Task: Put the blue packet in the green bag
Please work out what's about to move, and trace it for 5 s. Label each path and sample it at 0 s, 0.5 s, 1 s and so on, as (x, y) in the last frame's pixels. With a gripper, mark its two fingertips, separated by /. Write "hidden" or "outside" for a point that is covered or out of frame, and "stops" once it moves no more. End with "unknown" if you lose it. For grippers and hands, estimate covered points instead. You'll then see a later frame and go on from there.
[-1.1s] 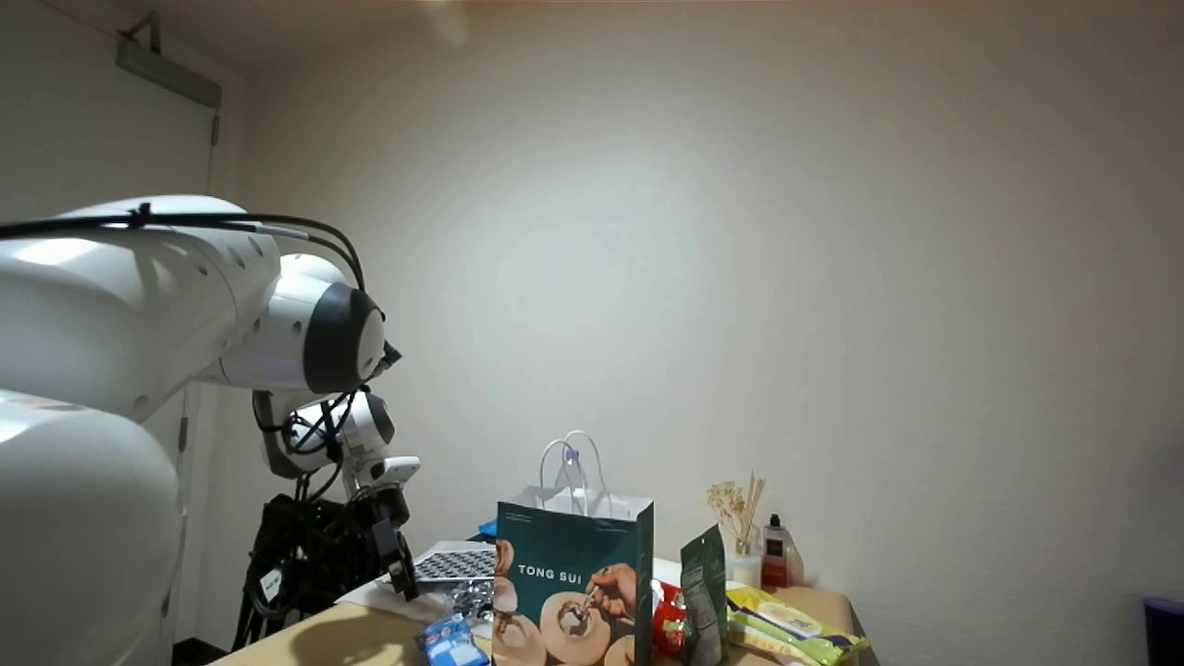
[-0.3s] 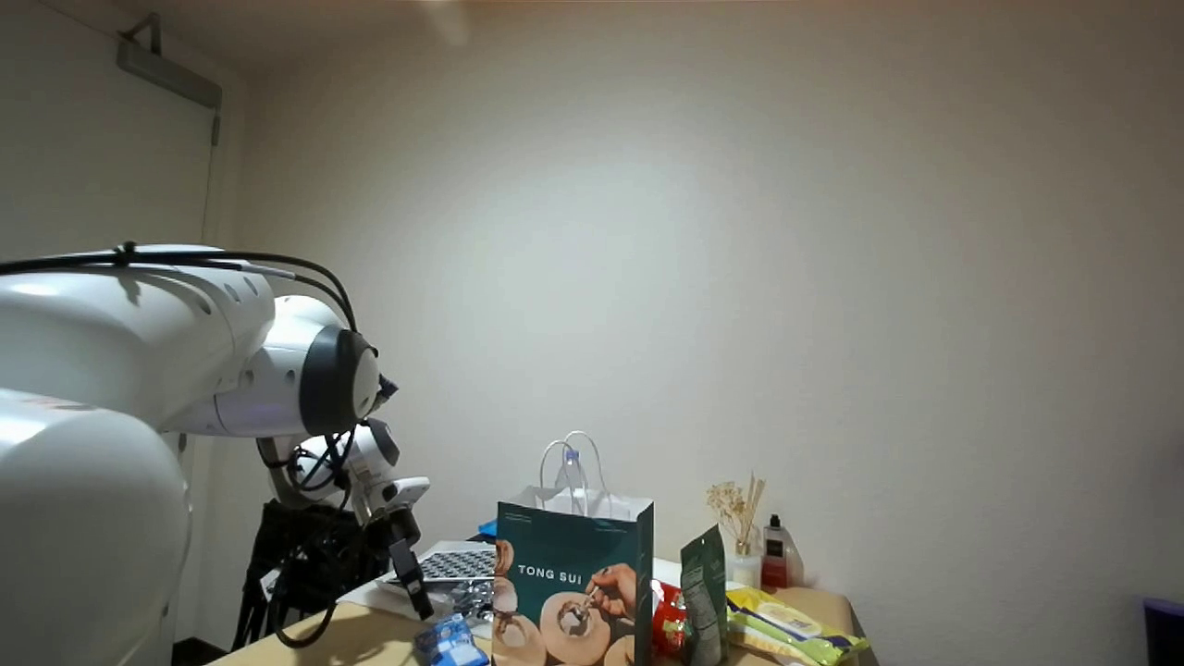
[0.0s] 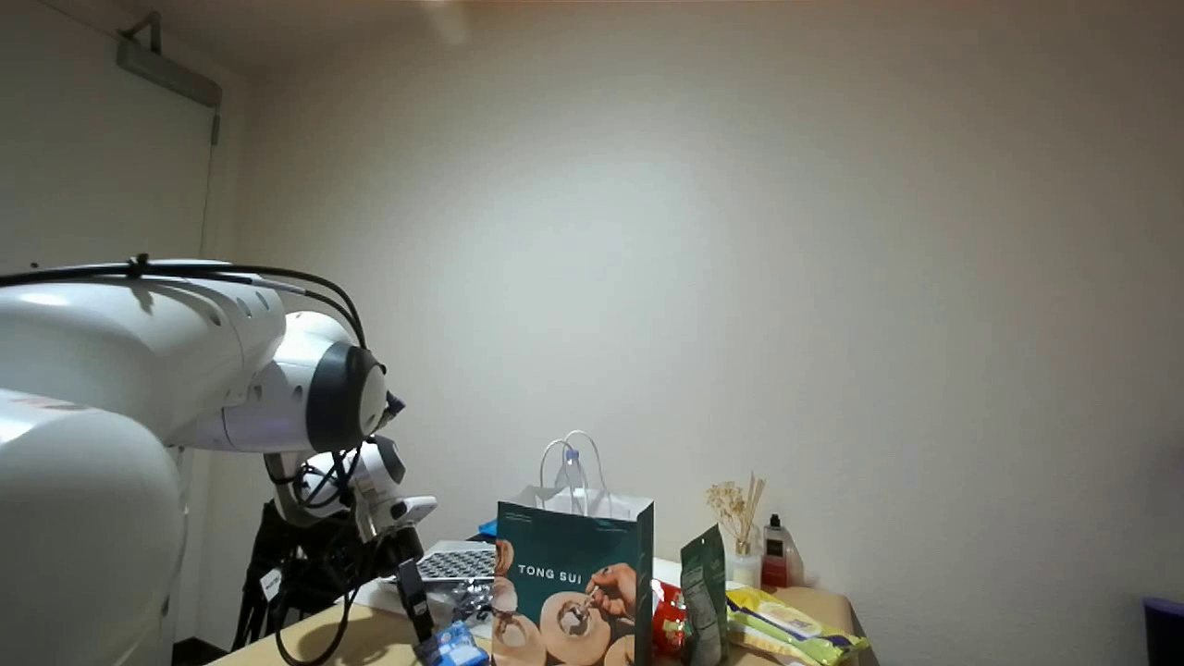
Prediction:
blue packet: (453, 651) (455, 657) (455, 660) (455, 660) (456, 660) (458, 660) (459, 652) (450, 648) (416, 581) (409, 559) (428, 511)
gripper: (429, 629)/(429, 637) (440, 635)/(437, 639) (430, 648)/(429, 648) (428, 650)/(428, 649) (434, 652)/(433, 648) (443, 664)/(442, 651) (444, 659)/(443, 652) (444, 648)/(444, 648) (406, 579)/(406, 579) (393, 546)/(393, 546) (414, 515)/(414, 515)

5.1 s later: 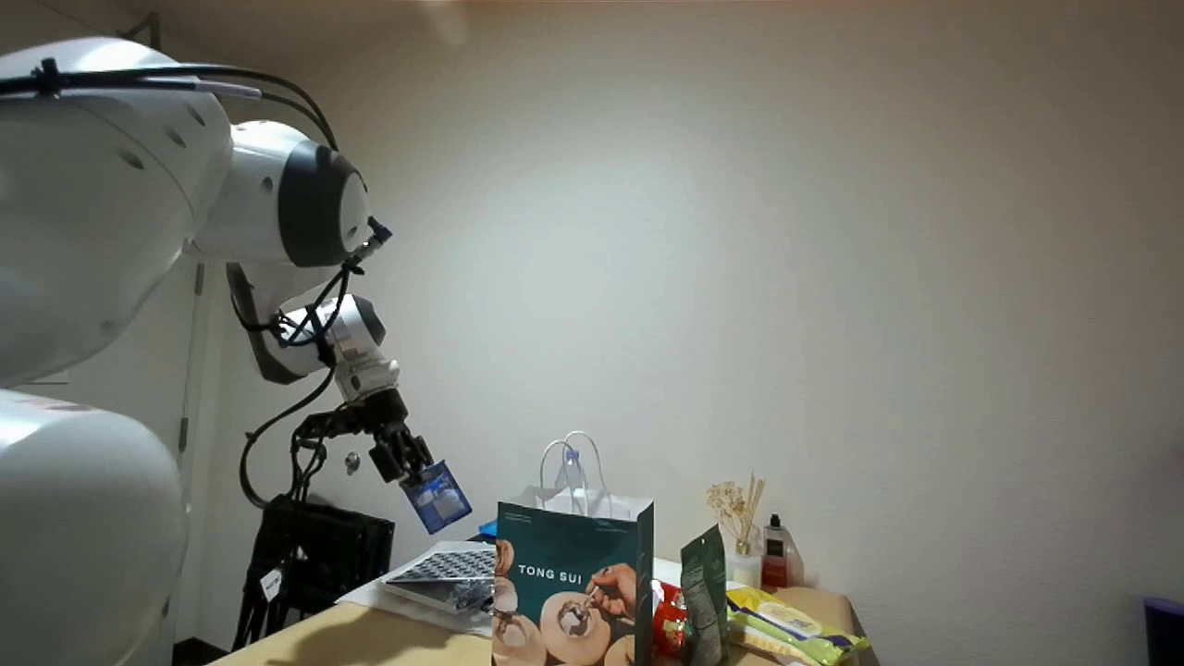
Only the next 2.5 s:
blue packet: (435, 496) (455, 472) (475, 449) (502, 433) (524, 450) hidden
gripper: (422, 491)/(422, 491) (437, 445)/(437, 445) (440, 446)/(440, 446) (492, 422)/(492, 422) (515, 439)/(515, 439) (498, 466)/(506, 465)

